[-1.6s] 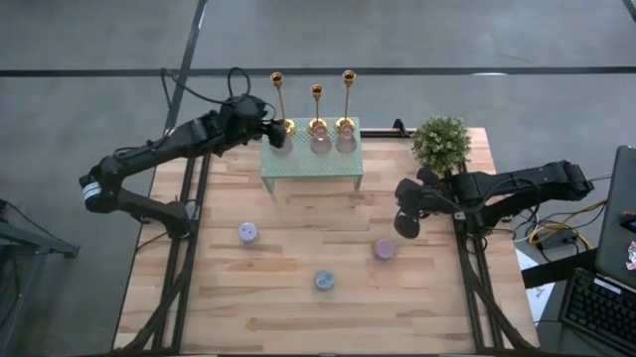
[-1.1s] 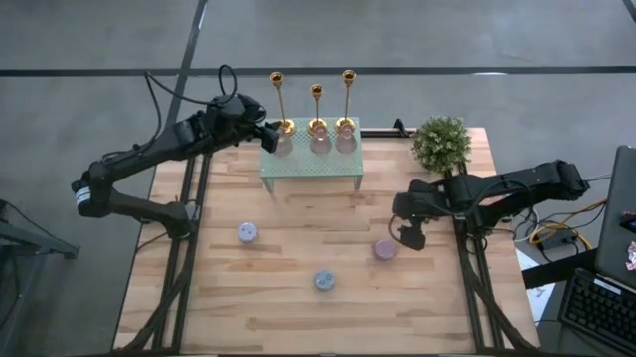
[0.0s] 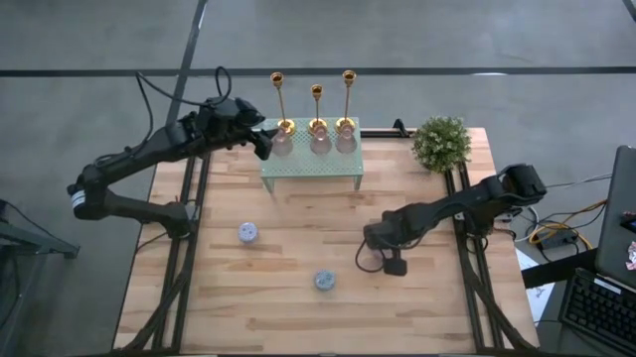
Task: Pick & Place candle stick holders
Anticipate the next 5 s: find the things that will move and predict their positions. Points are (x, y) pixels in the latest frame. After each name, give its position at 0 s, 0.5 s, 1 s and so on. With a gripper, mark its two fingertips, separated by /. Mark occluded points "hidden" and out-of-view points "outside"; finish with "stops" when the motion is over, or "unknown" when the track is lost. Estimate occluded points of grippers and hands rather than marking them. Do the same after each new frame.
purple candle: hidden hidden hidden hidden hidden (381, 244) (367, 217) (361, 185) (357, 171) (354, 163) (351, 160)
robot's right gripper: (386, 264)/(385, 240) (381, 267)/(381, 243) (380, 267)/(382, 244) (377, 265)/(385, 246) (377, 264)/(386, 251) (374, 258)/(385, 245) (354, 226)/(368, 217) (348, 189)/(363, 184) (341, 171)/(357, 167) (340, 165)/(355, 162) (338, 162)/(354, 160)

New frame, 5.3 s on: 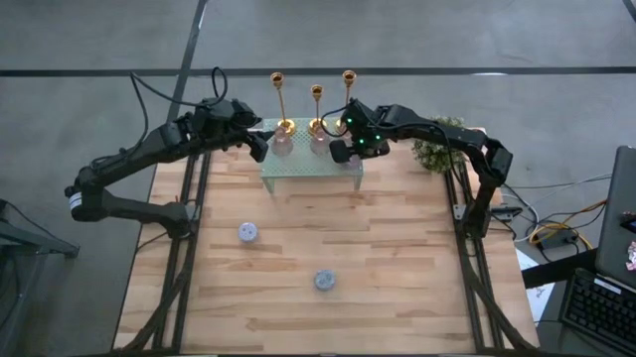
robot's left gripper: (261, 118)/(273, 130) (261, 118)/(273, 130) (261, 118)/(273, 130) (261, 118)/(273, 130) (260, 119)/(272, 130) (259, 119)/(272, 131) (254, 120)/(266, 131) (253, 121)/(265, 133) (248, 130)/(260, 141) (247, 143)/(258, 153) (246, 141)/(257, 152)
robot's right gripper: (338, 161)/(354, 159) (337, 161)/(354, 158) (338, 160)/(354, 157) (334, 157)/(352, 152) (341, 159)/(358, 155) (338, 150)/(356, 145) (350, 157)/(367, 149) (356, 181)/(372, 167) (365, 195)/(383, 180) (363, 224)/(377, 205) (347, 270)/(344, 244)

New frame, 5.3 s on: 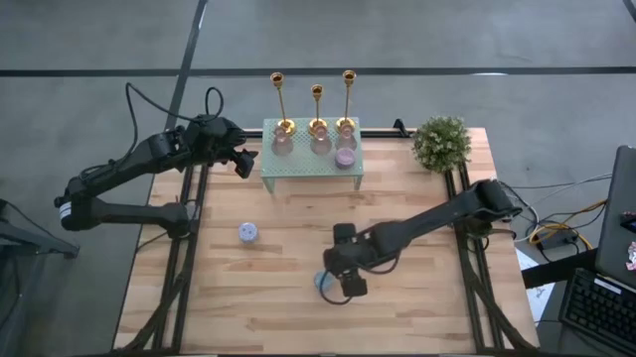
blue candle: (324, 280) (324, 280) hidden hidden hidden hidden hidden hidden (322, 260) (317, 229) (314, 203)
robot's right gripper: (337, 276)/(333, 251) (332, 293)/(327, 269) (322, 295)/(317, 271) (323, 295)/(321, 271) (324, 296)/(323, 274) (321, 297)/(322, 276) (317, 297)/(321, 278) (316, 291)/(324, 274) (312, 266)/(324, 252) (303, 233)/(317, 222) (303, 206)/(317, 198)

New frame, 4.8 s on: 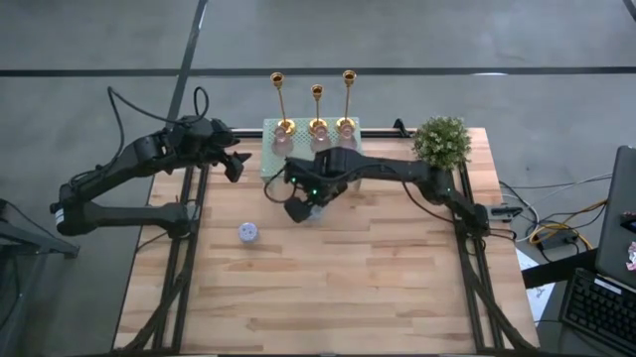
blue candle: (314, 211) (314, 185) (316, 165) (318, 160) (320, 159) (320, 161) stops
robot's right gripper: (302, 216)/(316, 206) (300, 188)/(315, 181) (303, 163)/(320, 158) (309, 158)/(327, 155) (311, 156)/(329, 154) (309, 157)/(327, 155) (308, 159)/(327, 156) (308, 155)/(327, 153) (305, 155)/(323, 152) (317, 178)/(327, 172) (326, 195)/(326, 195)

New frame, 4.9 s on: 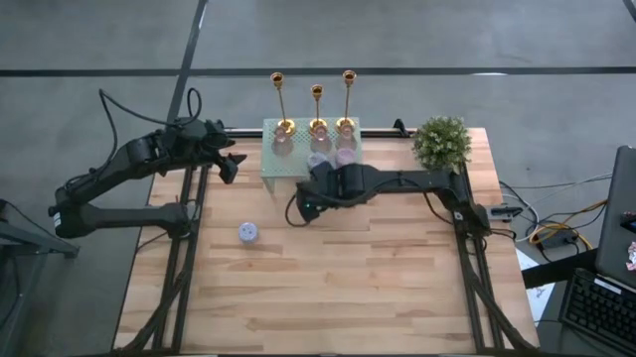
robot's left gripper: (235, 142)/(246, 154) (237, 144)/(247, 157) (238, 146)/(247, 159) (238, 146)/(247, 159) (238, 146)/(247, 159) (238, 146)/(247, 159) (238, 146)/(247, 159) (236, 151)/(244, 165) stops
robot's right gripper: (325, 191)/(325, 191) (323, 194)/(323, 194) (317, 189)/(317, 189) (313, 182)/(313, 182) (314, 176)/(314, 176) (316, 168)/(316, 168) (311, 176)/(311, 176) (321, 189)/(321, 189) (345, 215)/(345, 215) (347, 211)/(347, 211) (383, 193)/(383, 193)

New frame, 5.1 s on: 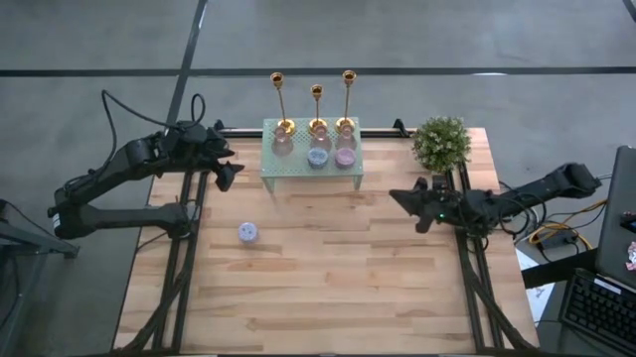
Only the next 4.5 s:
robot's left gripper: (235, 152)/(244, 164) (235, 152)/(244, 164) (235, 153)/(246, 164) (236, 154)/(246, 164) (236, 160)/(245, 172) (238, 197)/(245, 207) (239, 209)/(248, 218) (243, 215)/(253, 222) (249, 217)/(258, 227) (243, 222)/(255, 235)
robot's right gripper: (388, 191)/(388, 191) (401, 193)/(401, 193) (405, 195)/(405, 195) (403, 205)/(403, 205) (401, 211)/(401, 211) stops

